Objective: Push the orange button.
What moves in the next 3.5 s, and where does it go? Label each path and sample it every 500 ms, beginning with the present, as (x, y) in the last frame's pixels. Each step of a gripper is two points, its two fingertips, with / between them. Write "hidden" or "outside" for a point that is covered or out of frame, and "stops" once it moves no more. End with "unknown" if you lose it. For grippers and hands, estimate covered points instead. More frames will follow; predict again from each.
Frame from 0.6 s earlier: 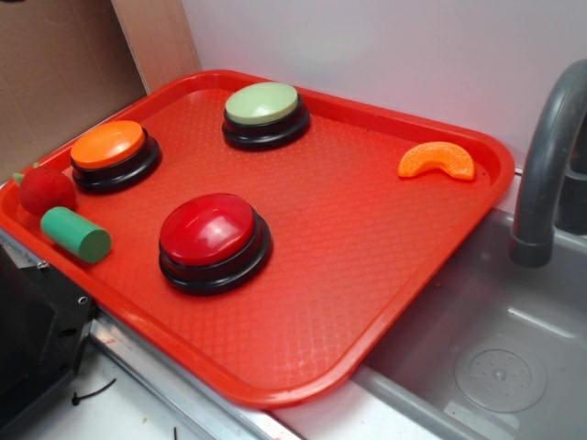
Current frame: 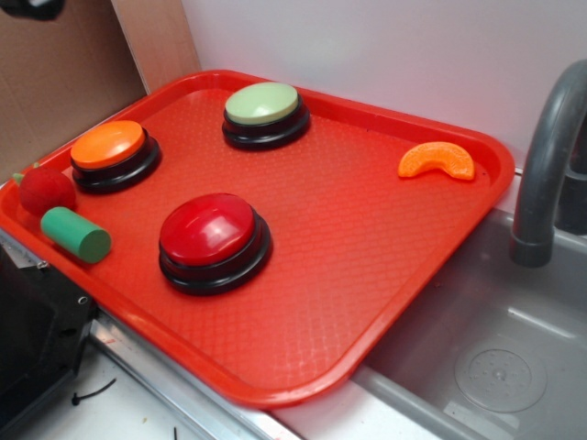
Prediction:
robot's right gripper: outside/(41, 13) (33, 47)/(91, 44) (66, 105)/(120, 102) (81, 125)/(133, 128) (82, 130)/(135, 133) (66, 98)/(120, 101) (54, 78)/(110, 80) (46, 64)/(103, 65)

